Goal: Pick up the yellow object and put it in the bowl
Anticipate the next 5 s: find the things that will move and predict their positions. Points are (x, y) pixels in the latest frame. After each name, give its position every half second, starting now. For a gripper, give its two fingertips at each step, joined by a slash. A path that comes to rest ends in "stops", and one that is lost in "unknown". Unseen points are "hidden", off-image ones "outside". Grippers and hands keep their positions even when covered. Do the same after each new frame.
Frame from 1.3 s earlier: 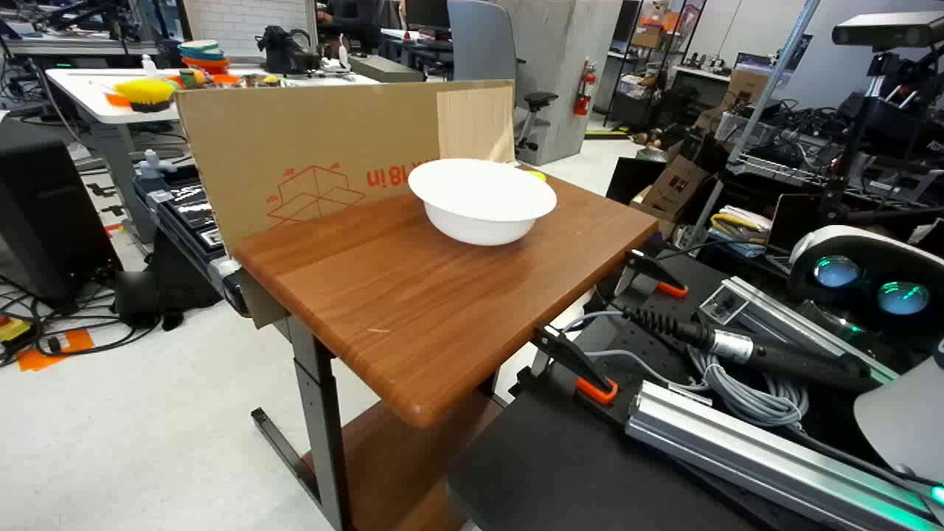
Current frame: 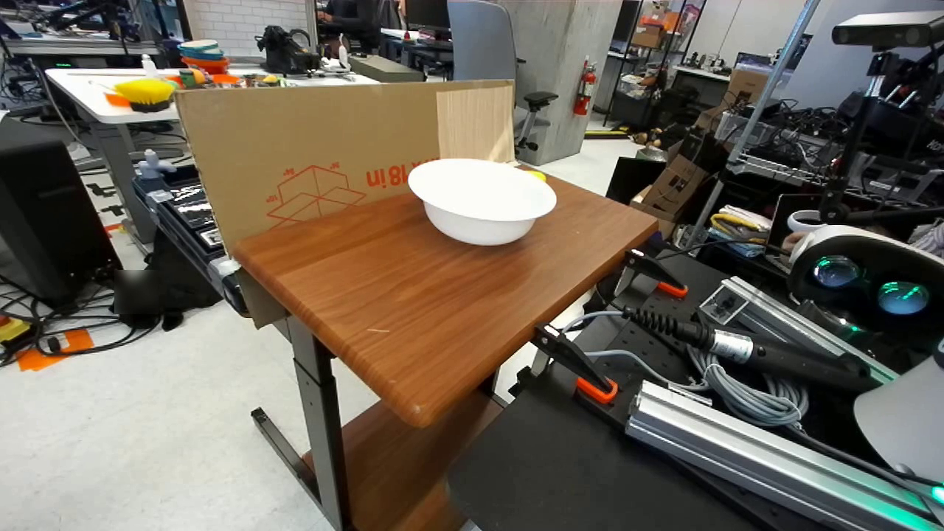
gripper: outside outside (697, 10)/outside (695, 12)/outside (641, 6)/(674, 10) (600, 49)/(612, 61) (551, 79)/(562, 89) (540, 98)/(550, 110) (549, 131)/(556, 143) (530, 133)/(532, 147) (532, 159)/(532, 173)

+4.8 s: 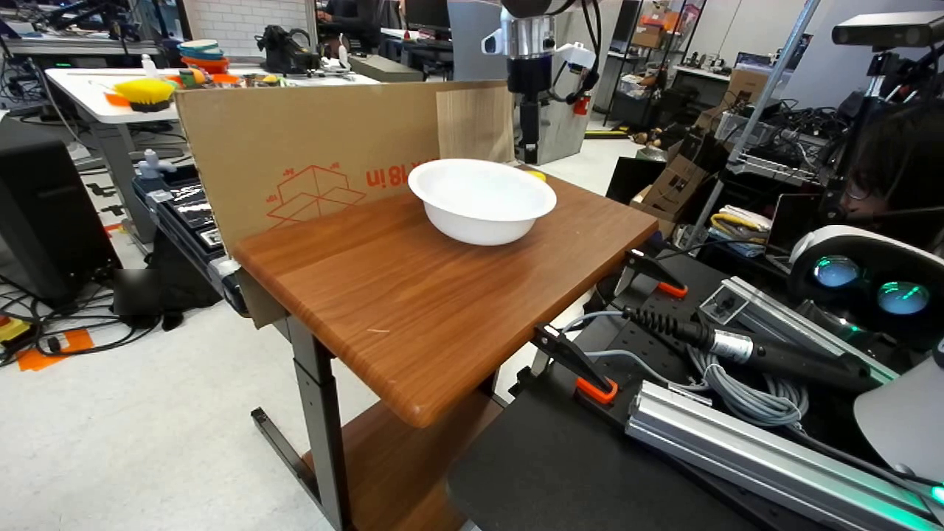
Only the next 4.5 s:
yellow plastic dish: (519, 178) (519, 178) (521, 178) (521, 171) (499, 140) (480, 113) (484, 146) (488, 179) (485, 191) (484, 214)
gripper: (531, 148)/(532, 161) (531, 167)/(529, 181) (529, 173)/(527, 181) (536, 174)/(534, 179) (512, 136)/(512, 140) (483, 113)/(486, 119) (501, 150)/(503, 156) (494, 178)/(496, 184) (490, 177)/(494, 188) (487, 144)/(494, 164)

